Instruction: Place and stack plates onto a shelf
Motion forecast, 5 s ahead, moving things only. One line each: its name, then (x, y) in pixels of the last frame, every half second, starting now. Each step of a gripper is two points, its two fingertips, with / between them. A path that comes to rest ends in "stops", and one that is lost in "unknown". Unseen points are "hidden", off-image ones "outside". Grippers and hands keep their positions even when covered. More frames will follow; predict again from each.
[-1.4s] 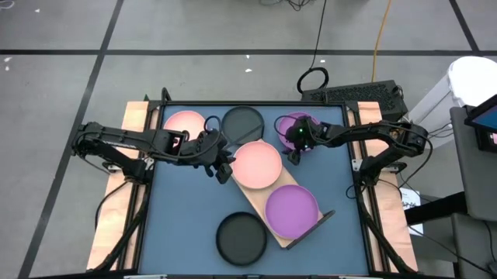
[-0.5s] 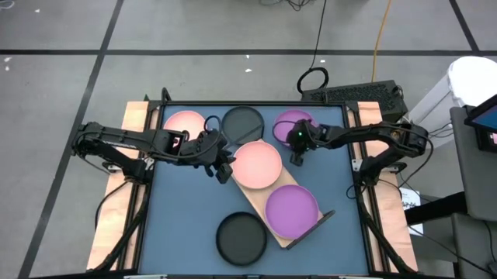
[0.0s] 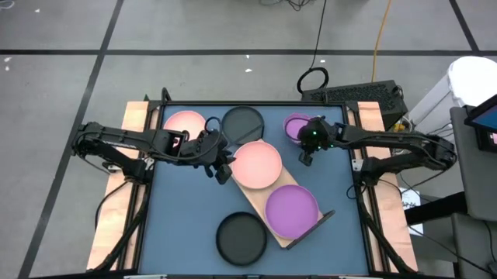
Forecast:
purple plate: (302, 130) (297, 134) (292, 138) (285, 144) (271, 157) (261, 161) (258, 161) stops
robot's left gripper: (232, 153)/(235, 159) (232, 153)/(235, 159) (228, 163)/(231, 169) (219, 179)/(222, 185) (210, 190)/(214, 195) (210, 190)/(213, 195) (210, 190)/(214, 195) (210, 189)/(214, 194) (210, 188)/(214, 193) (209, 203)/(212, 209) (214, 236)/(212, 244)
robot's right gripper: (296, 145)/(296, 145) (299, 147)/(299, 147) (294, 147)/(294, 147) (283, 163)/(283, 163) (271, 179)/(271, 179) (261, 185)/(261, 185) (257, 183)/(257, 183) (256, 182)/(256, 182) (257, 185)/(256, 183) (258, 186)/(258, 179) (266, 178)/(267, 171)

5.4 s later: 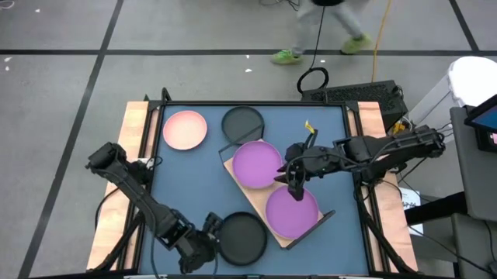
black plate: (241, 239) (241, 239) (241, 239) (241, 231) (234, 226) (246, 206) (271, 194) (286, 204) (292, 204) (292, 210) (292, 211)
robot's left gripper: (221, 239)/(211, 254) (228, 246)/(216, 257) (224, 246)/(219, 251) (220, 245)/(220, 245) (209, 239)/(209, 239) (220, 220)/(220, 220) (249, 203)/(248, 203) (261, 214)/(261, 215) (269, 213)/(268, 213) (268, 218)/(267, 218) (266, 219)/(265, 219)
robot's right gripper: (275, 177)/(276, 171) (274, 181)/(276, 175) (275, 181)/(276, 175) (277, 181)/(278, 175) (283, 174)/(285, 168) (289, 170)/(291, 164) (297, 155)/(300, 149) stops

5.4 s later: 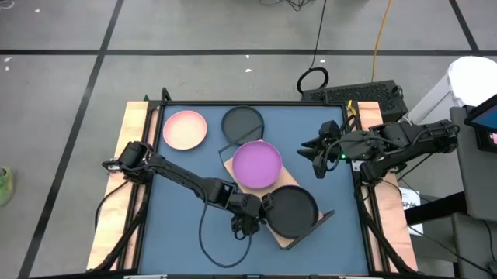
robot's left gripper: (270, 220)/(266, 223) (276, 206)/(274, 213) (269, 178)/(270, 186) (242, 154)/(246, 160) (212, 135)/(217, 138) (201, 125)/(206, 126) (187, 126)/(193, 127) (186, 141)/(196, 144) (190, 140)/(198, 147) (188, 145)/(195, 153) (193, 148)/(195, 150)
robot's right gripper: (298, 151)/(301, 145) (298, 151)/(301, 146) (298, 146)/(302, 141) (296, 139)/(301, 135) (293, 127)/(298, 124) (294, 115)/(299, 112) (298, 107)/(302, 104) (295, 115)/(298, 111) (285, 118)/(288, 115) (279, 102)/(280, 100) (275, 116)/(276, 115)

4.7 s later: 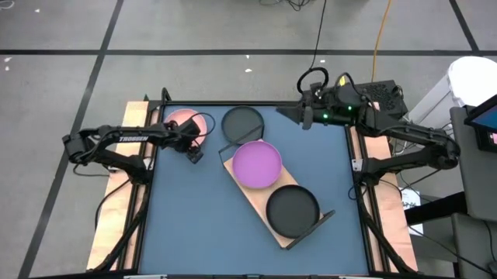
pink plate: (185, 128) (184, 130) (195, 124) (206, 117) (225, 136) (240, 160) (241, 171) (240, 176) (247, 181) (269, 184) (281, 190)
robot's left gripper: (189, 146)/(195, 152) (196, 147)/(197, 148) (203, 139)/(204, 139) (206, 138)/(206, 138) (217, 156)/(217, 157) (223, 186)/(223, 186) (223, 194)/(223, 194) (222, 195)/(222, 195) (227, 188)/(225, 192) (234, 165)/(232, 181) (230, 150)/(233, 165)
robot's right gripper: (277, 107)/(278, 106) (276, 121)/(276, 119) (276, 130)/(277, 128) (277, 132)/(277, 130) (274, 136)/(275, 131) (260, 175)/(260, 165) (261, 185)/(259, 175) (257, 194)/(254, 186) (257, 198)/(257, 198) (263, 193)/(263, 193) (271, 196)/(271, 196)

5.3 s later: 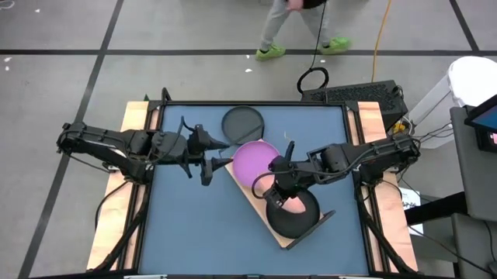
pink plate: (283, 194) (281, 198) (287, 202) (292, 206) (295, 209) (298, 211) (295, 212) (295, 211) (296, 211) (291, 212) (284, 210)
robot's left gripper: (229, 146)/(233, 160) (216, 140)/(219, 154) (208, 146)/(210, 160) (207, 147)/(209, 161) (207, 147)/(209, 161) (207, 148)/(209, 161) (204, 154)/(206, 167) (203, 153)/(205, 167) (204, 128)/(209, 140) (207, 123)/(212, 134) (206, 112)/(211, 124)
robot's right gripper: (270, 197)/(270, 197) (266, 194)/(266, 194) (272, 198)/(272, 198) (276, 199)/(276, 199) (282, 199)/(282, 199) (277, 209)/(278, 209) (272, 211)/(276, 211) (272, 210)/(278, 209) (289, 206)/(290, 206) (282, 209)/(282, 209) (278, 203)/(278, 203)

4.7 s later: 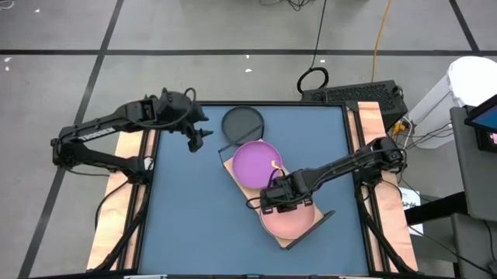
dark grey plate: (242, 126) (242, 126) (242, 126) (242, 126) (242, 125) (242, 123) (240, 115) (235, 101) (231, 109) (233, 139) (238, 159)
robot's left gripper: (209, 120)/(213, 133) (211, 110)/(215, 119) (215, 118)/(220, 121) (218, 123)/(228, 122) (218, 126)/(226, 125) (222, 130)/(224, 130) (218, 112)/(218, 112) (212, 96)/(212, 96) (207, 105)/(207, 105) (211, 135)/(211, 135) (217, 161)/(218, 160)
robot's right gripper: (281, 209)/(281, 209) (279, 200)/(279, 200) (284, 175)/(284, 175) (287, 155)/(287, 155) (289, 151)/(289, 151) (287, 147)/(287, 147) (287, 147)/(287, 147) (285, 149)/(285, 149) (279, 163)/(279, 163) (281, 165)/(281, 165) (297, 152)/(297, 152)

